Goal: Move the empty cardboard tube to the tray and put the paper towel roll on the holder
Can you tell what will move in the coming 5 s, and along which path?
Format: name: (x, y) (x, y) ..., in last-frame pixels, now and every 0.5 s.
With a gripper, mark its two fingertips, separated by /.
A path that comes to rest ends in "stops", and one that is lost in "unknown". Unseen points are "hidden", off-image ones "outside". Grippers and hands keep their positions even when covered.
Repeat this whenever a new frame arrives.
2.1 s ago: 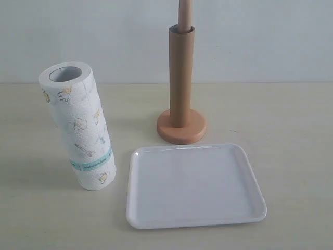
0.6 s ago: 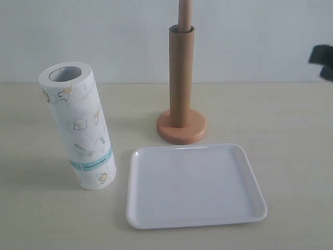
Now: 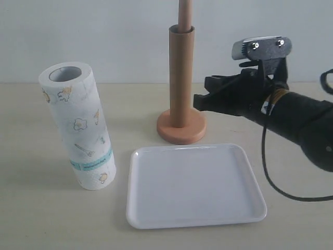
brown cardboard tube: (181, 77) (181, 77) (181, 77) (181, 77) (181, 77) (182, 77) (181, 48) (186, 5) (189, 1) hidden hidden
robot's right gripper: (206, 81)/(210, 80) (198, 86)/(202, 85) (174, 76)/(213, 73) (166, 81)/(205, 78) (159, 83)/(196, 78) (168, 85)/(189, 81) (167, 56)/(191, 49) outside outside outside outside

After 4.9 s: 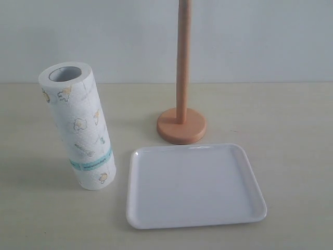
brown cardboard tube: hidden (292, 37) (241, 107) (208, 156) (201, 169) (196, 173) (190, 176) stops
robot's right gripper: outside (274, 48)/(300, 15) (225, 142)/(232, 111) (209, 175)/(208, 145) (205, 186)/(200, 158) (202, 192)/(198, 165) (193, 191)/(192, 164) (192, 192)/(190, 165) (193, 196)/(191, 163) (193, 185)/(191, 152) (202, 150)/(205, 112)

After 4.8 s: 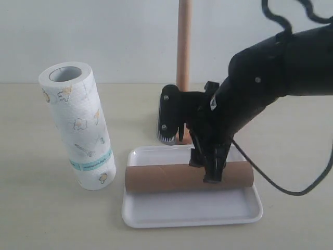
robot's right gripper: (193, 164)/(194, 129) (250, 123)/(251, 117) (313, 91)/(313, 91) (320, 87)/(320, 86) (320, 86)/(320, 86) outside outside outside outside outside outside

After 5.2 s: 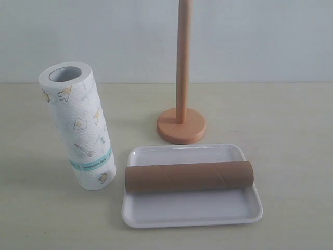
robot's left gripper: outside outside outside outside outside outside (12, 106)/(14, 107) (31, 135)/(33, 136) (22, 134)/(54, 143) (41, 137)/(76, 156) (52, 132)/(84, 150)

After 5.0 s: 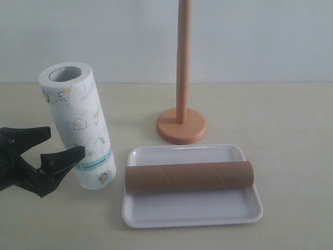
printed white paper towel roll: (79, 126) (84, 123) (84, 122) (84, 121) (84, 115) (76, 86) (54, 7) (75, 2) (100, 2) (124, 1) (150, 1)
robot's left gripper: (52, 132)/(84, 150) (67, 125)/(96, 145) (72, 114)/(99, 133) (78, 117)/(103, 135) (80, 112)/(103, 127) (74, 76)/(97, 90) outside outside outside outside outside

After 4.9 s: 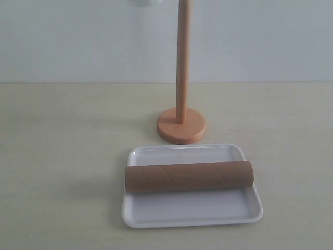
printed white paper towel roll: (144, 1) (175, 1) (181, 1) (182, 3) (182, 5) (182, 6) (183, 8) (183, 9) (182, 13) (183, 24) (183, 48)
robot's left gripper: outside outside outside outside outside outside outside outside outside outside/(202, 15) (178, 39)/(201, 53)

